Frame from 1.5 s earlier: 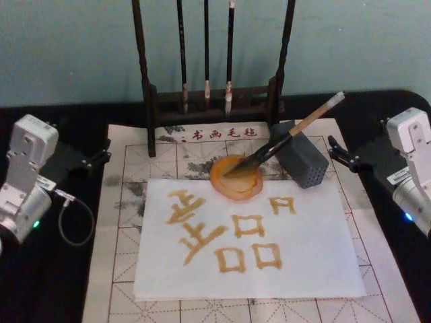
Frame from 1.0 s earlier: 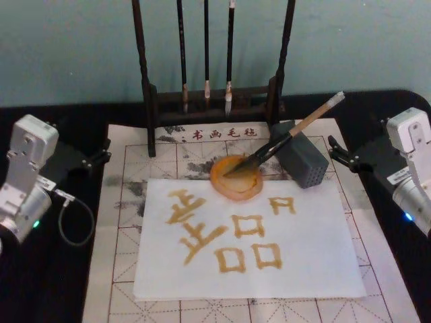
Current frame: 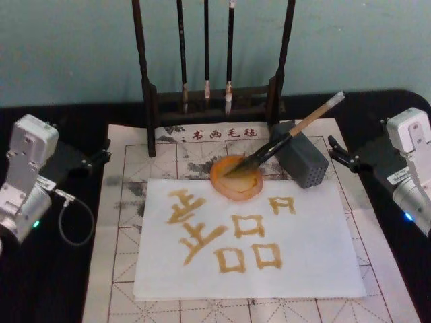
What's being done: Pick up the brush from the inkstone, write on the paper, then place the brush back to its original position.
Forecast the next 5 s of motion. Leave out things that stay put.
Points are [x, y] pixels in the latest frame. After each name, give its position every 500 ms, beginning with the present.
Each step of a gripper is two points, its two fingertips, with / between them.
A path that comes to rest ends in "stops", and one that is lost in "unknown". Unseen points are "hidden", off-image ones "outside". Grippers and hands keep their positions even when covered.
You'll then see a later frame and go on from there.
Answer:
robot's right gripper: [332, 137]/[371, 115] [332, 137]/[371, 115] [332, 137]/[371, 115] [332, 137]/[371, 115] [331, 138]/[370, 120] [324, 133]/[358, 130] [313, 122]/[339, 133] [302, 110]/[325, 127] [296, 105]/[318, 124] stops

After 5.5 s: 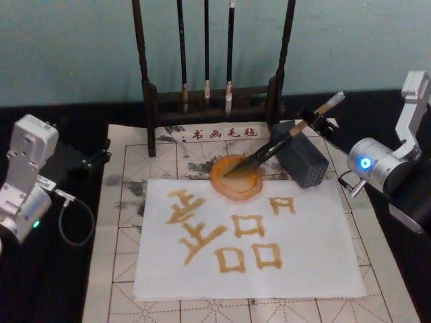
large calligraphy brush with wooden handle: [282, 139] [282, 137] [282, 133] [283, 129] [283, 122] [285, 121] [283, 130] [284, 142] [292, 141] [301, 136] [312, 130]
robot's right gripper: [298, 107]/[313, 120] [304, 112]/[309, 116] [304, 112]/[309, 116] [303, 106]/[308, 110] [301, 91]/[307, 94] [295, 94]/[301, 93] [291, 108]/[297, 104] [289, 122]/[296, 116] [290, 130]/[296, 124] [298, 130]/[304, 124] [321, 105]/[328, 102]

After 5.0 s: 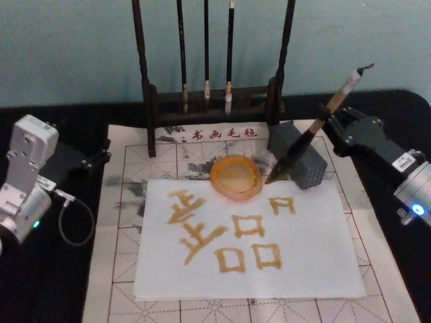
large calligraphy brush with wooden handle: [312, 130] [324, 141] [324, 152] [321, 155] [318, 158] [317, 160] [317, 161] [322, 161] [326, 161] [330, 161] [333, 153]
robot's right gripper: [321, 105]/[328, 102] [335, 114]/[341, 112] [332, 127]/[339, 124] [326, 132]/[333, 128] [324, 134]/[331, 130] [323, 136]/[329, 132] [322, 138]/[329, 134] [327, 138]/[334, 134] [331, 139]/[338, 135] [336, 138]/[344, 134] [340, 128]/[347, 124]

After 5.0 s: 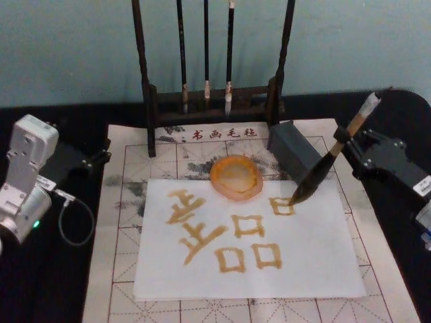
large calligraphy brush with wooden handle: [333, 153] [323, 116] [303, 100] [289, 116] [279, 130] [278, 136] [278, 138] [278, 139] stops
robot's right gripper: [340, 128]/[347, 124] [334, 90]/[340, 89] [321, 71]/[326, 73] [305, 86]/[309, 91] [301, 104]/[305, 109] [299, 109]/[303, 114] [299, 112]/[304, 117] [298, 110]/[304, 117] [293, 105]/[308, 121] [290, 102]/[311, 125] [301, 107]/[322, 128]

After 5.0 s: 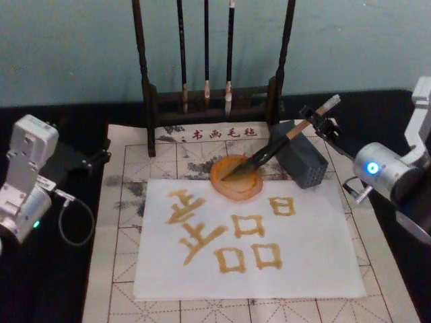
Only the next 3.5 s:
robot's right gripper: [301, 107]/[322, 128] [300, 137]/[330, 140] [289, 163]/[325, 150] [289, 167]/[326, 151] stops

